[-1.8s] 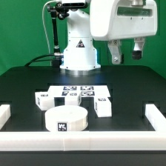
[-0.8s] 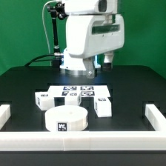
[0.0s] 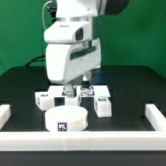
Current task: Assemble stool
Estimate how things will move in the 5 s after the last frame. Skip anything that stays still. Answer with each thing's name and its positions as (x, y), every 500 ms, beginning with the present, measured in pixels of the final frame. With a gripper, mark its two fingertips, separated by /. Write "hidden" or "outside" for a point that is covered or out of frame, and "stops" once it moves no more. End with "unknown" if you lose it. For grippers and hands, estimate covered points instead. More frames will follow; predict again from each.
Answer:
round white stool seat: (67, 119) (67, 119) (67, 119) (67, 119) (67, 119) (66, 120) (80, 123) (103, 126) (122, 127) (132, 127) (131, 126)
gripper: (74, 94)/(86, 86) (70, 110)/(82, 100) (68, 115)/(80, 105) (69, 117)/(79, 108) (74, 113)/(75, 112) (74, 113)/(75, 112) (77, 113)/(78, 113) (107, 118)/(107, 117) (128, 120)/(128, 119) (136, 120)/(136, 119) (133, 120)/(138, 112)

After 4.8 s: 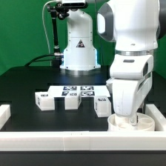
gripper: (134, 122)/(137, 117) (129, 106)/(137, 97) (100, 102)/(111, 94) (98, 103)/(110, 95) (87, 104)/(107, 98) (88, 103)/(113, 99) (91, 103)/(117, 101) (93, 102)/(118, 101) (91, 103)/(116, 101) (90, 107)/(114, 103) (91, 111)/(115, 107)

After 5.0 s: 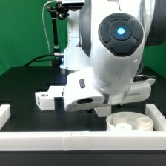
white stool leg with tags: (102, 105) hidden hidden hidden hidden hidden hidden (105, 95) (108, 91) (108, 89) (106, 82)
gripper: (91, 111)/(115, 107) (89, 109)/(113, 105) (93, 106)/(109, 103) (95, 105)/(107, 103) (95, 104)/(107, 102) (95, 104)/(107, 102) (96, 94)/(109, 91) (97, 94)/(110, 92) (100, 89)/(114, 86) (100, 88)/(113, 86) (97, 82)/(112, 80)

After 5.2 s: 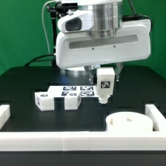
white stool leg with tags: (105, 84) (106, 87) (122, 98) (123, 102) (124, 105) (124, 109) (124, 111) (124, 112) (124, 112) (123, 112) (127, 111)
gripper: (97, 83)/(111, 82) (97, 86)/(113, 84) (110, 96)/(126, 94) (116, 101)/(132, 98) (116, 106)/(132, 103) (115, 108)/(131, 106) (114, 111)/(130, 109) (114, 111)/(130, 109) (114, 111)/(130, 109) (115, 111)/(131, 109) (121, 110)/(138, 109)

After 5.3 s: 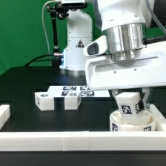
white stool leg with tags: (130, 110) (132, 110) (133, 111) stops
gripper: (127, 109)/(142, 109) (132, 108)/(143, 109) (137, 108)/(143, 110) (135, 103)/(146, 106) (129, 89)/(143, 89) (129, 89)/(146, 88) (124, 89)/(155, 86) (123, 91)/(155, 86) (120, 93)/(147, 88) (121, 95)/(141, 89) (132, 98)/(139, 93)

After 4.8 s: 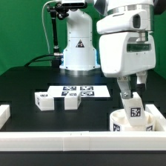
round white stool seat: (133, 123) (133, 123) (133, 123) (134, 124) (134, 125) stops
white stool leg with tags: (134, 111) (134, 111) (134, 111) (135, 113) (135, 113) (140, 113) (143, 114) (145, 114) (146, 114) (147, 115) (148, 115)
gripper: (128, 97)/(140, 92) (137, 102)/(136, 96) (138, 105)/(132, 99) (136, 103)/(134, 100) (134, 103)/(136, 100) (132, 103)/(143, 101) (135, 103)/(150, 101) (137, 102)/(153, 101) (138, 103)/(155, 102) (140, 102)/(154, 102) (142, 101)/(153, 102)

